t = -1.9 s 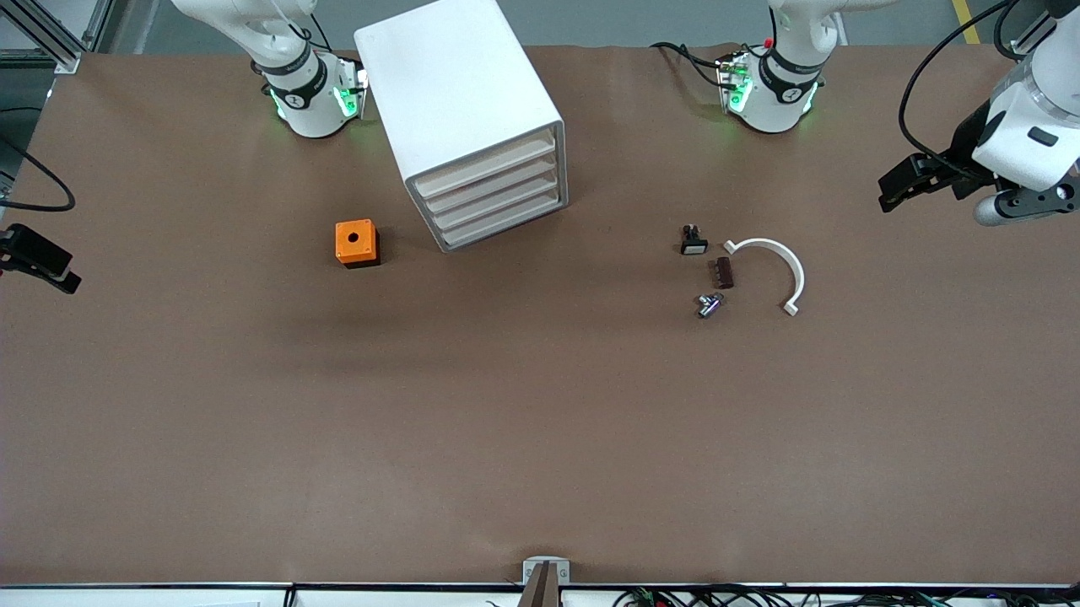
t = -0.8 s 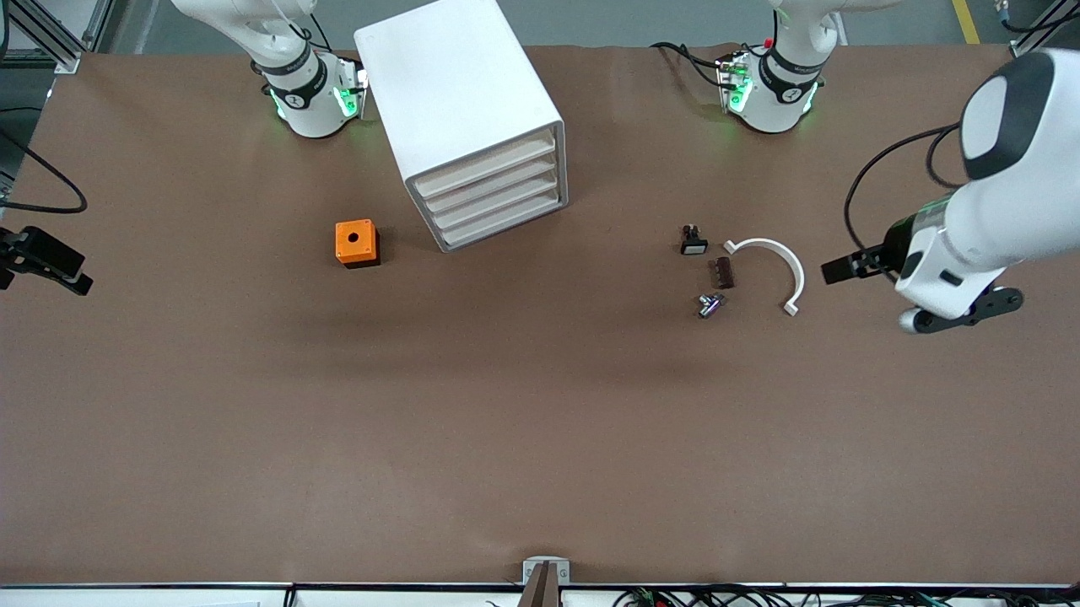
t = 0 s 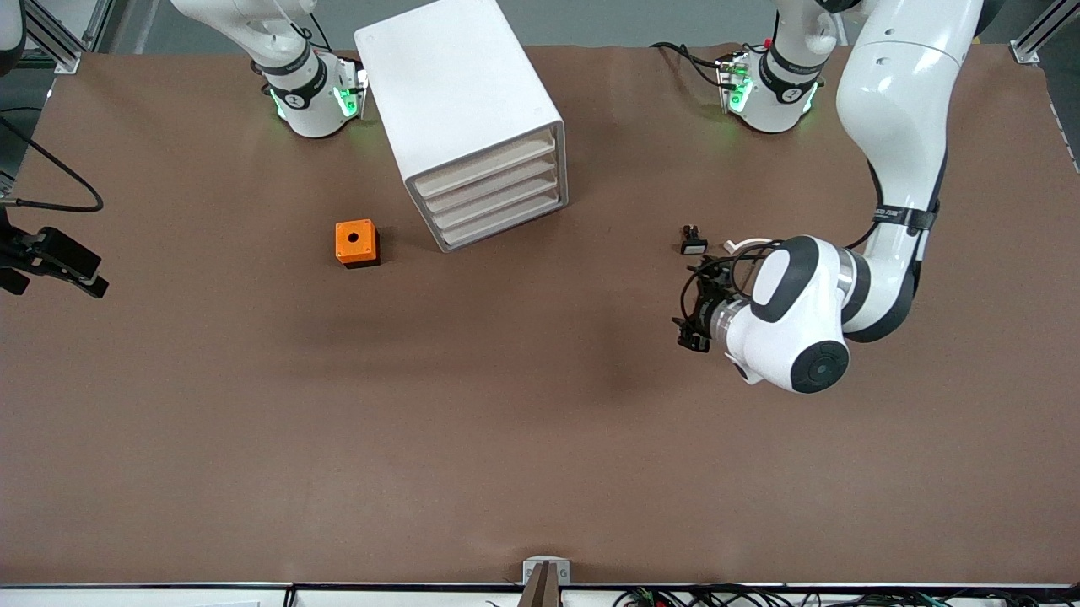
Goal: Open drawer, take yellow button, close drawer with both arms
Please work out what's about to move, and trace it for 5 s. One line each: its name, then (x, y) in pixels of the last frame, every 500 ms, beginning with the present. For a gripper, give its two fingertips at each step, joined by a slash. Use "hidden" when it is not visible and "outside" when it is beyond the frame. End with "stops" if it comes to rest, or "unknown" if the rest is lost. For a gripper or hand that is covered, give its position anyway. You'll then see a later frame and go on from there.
white cabinet drawer: (462, 101) (462, 101) (462, 101) (462, 101) (462, 101) (462, 101) (462, 101) (462, 101) (481, 142) (494, 170) (498, 182)
robot's left gripper: (676, 312)/(688, 264) (593, 251)/(600, 206) (546, 220)/(552, 177) (526, 227)/(524, 190) (510, 206)/(503, 179) (495, 180)/(491, 160) (490, 168)/(488, 157) (490, 165)/(489, 160) (510, 199)/(508, 194) (528, 231)/(527, 226) (535, 245)/(533, 235)
robot's right gripper: (27, 288)/(100, 292) (46, 287)/(119, 287) (94, 260)/(156, 254) (104, 158)/(157, 172) (251, 144)/(302, 176) (286, 153)/(333, 191) (364, 157)/(406, 201) (424, 167)/(459, 215) (435, 189)/(465, 237) (442, 198)/(471, 245) (474, 201)/(502, 245)

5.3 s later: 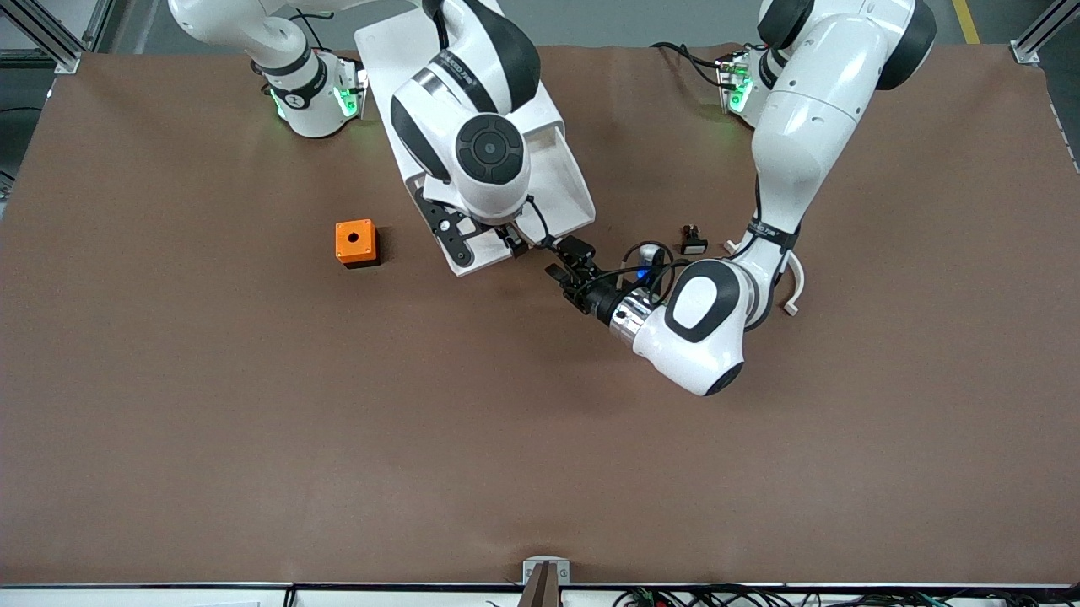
white cabinet drawer: (498, 184) (498, 184) (498, 184) (498, 184) (498, 184) (498, 184) (489, 162) (475, 131) (462, 101) stops
yellow push button with dark body: hidden hidden hidden (489, 213) (417, 218) (268, 244) (197, 287) (178, 330) (161, 373) (169, 375) (177, 377)
robot's left gripper: (547, 263)/(543, 239) (575, 298)/(575, 257) (612, 327)/(617, 281) (625, 327)/(642, 277) (604, 314)/(643, 281) (533, 283)/(579, 261) (518, 247)/(563, 227) (494, 211)/(538, 190) (472, 197)/(512, 175) (484, 222)/(525, 199) (570, 312)/(612, 280)
robot's right gripper: (481, 197)/(509, 241) (484, 190)/(511, 233) (493, 201)/(507, 222) (493, 204)/(505, 222) (432, 213)/(446, 233) (270, 231)/(294, 244) (131, 295)/(159, 298) (119, 342)/(144, 342) (151, 371)/(172, 370) (165, 374)/(185, 373) (164, 375)/(188, 374)

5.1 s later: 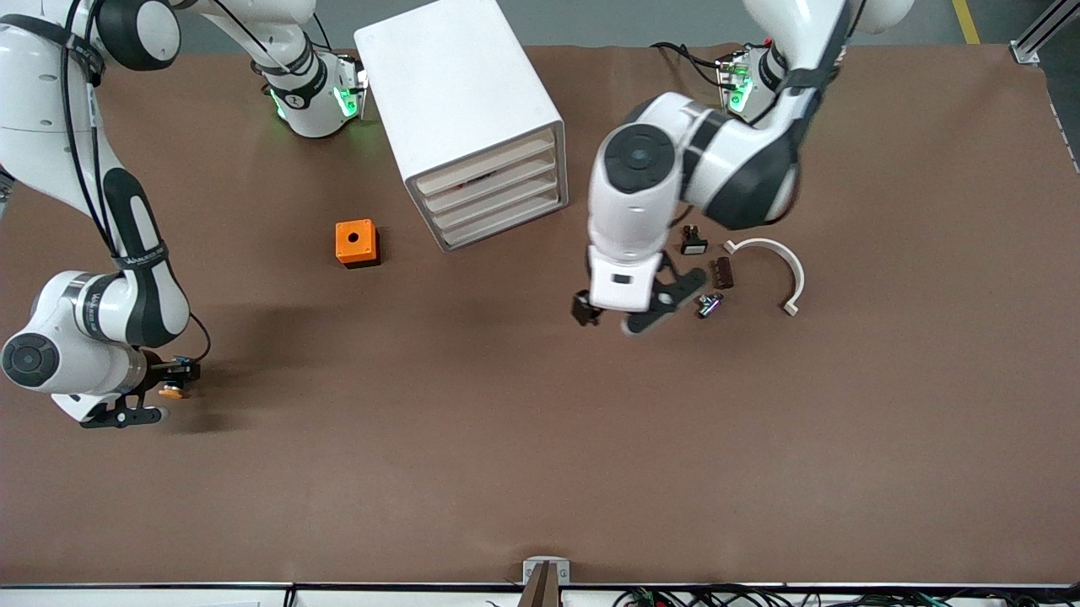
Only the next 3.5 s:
robot's left gripper: (593, 319)/(637, 287) (756, 309)/(815, 285) (864, 260)/(932, 244) (891, 249)/(961, 235) (896, 242)/(968, 230) (902, 212)/(971, 202) stops
robot's right gripper: (162, 376)/(190, 374) (143, 371)/(192, 367) (140, 338)/(193, 339) (121, 291)/(179, 292) (132, 219)/(193, 226) (87, 207)/(153, 214) (46, 205)/(114, 212) (45, 195)/(114, 201)

